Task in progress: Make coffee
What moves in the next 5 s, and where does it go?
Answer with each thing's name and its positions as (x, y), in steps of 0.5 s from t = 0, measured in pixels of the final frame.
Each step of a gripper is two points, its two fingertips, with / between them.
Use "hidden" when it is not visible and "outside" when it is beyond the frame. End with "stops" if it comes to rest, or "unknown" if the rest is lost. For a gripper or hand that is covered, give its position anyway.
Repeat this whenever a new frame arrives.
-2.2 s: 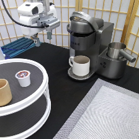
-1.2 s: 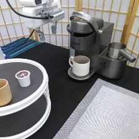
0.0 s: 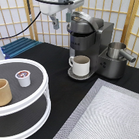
coffee machine lid with silver handle: (84, 23) (84, 21) (84, 20) (85, 18) (86, 16) (86, 14) (87, 13) stops

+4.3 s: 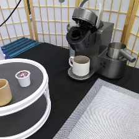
gripper: outside outside outside outside outside outside outside outside/(15, 5) (18, 3)/(15, 12) (19, 6)/(16, 16) (19, 8)/(17, 15)

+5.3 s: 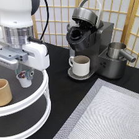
white coffee pod: (24, 79) (29, 63) (35, 48) (43, 36) (49, 25) (57, 15) (64, 16) (70, 17) (72, 23) (72, 27) (72, 31)
gripper: (19, 9)/(18, 14) (17, 0)/(16, 6) outside outside outside outside outside outside outside outside outside

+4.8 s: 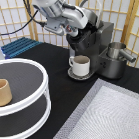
white coffee pod: (72, 30) (72, 31) (73, 32) (75, 32) (76, 32) stops
gripper: outside outside outside outside outside outside/(83, 2) outside/(86, 3) outside/(85, 4) outside/(81, 4) outside outside

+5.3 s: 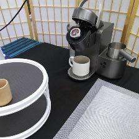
coffee machine lid with silver handle: (87, 13) (87, 14) (86, 15) (85, 18) (84, 22) (84, 23) (84, 23) (83, 24) (83, 27) stops

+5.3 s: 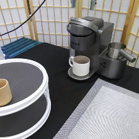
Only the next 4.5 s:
coffee machine lid with silver handle: (83, 26) (83, 26) (83, 26) (83, 27) (83, 28) (83, 28) (83, 29) (83, 29) (83, 28) (84, 24)
gripper: outside outside outside outside outside/(89, 12) outside/(89, 12) outside/(82, 12) (79, 1)/(81, 13) (77, 3)/(78, 15) outside/(87, 4)

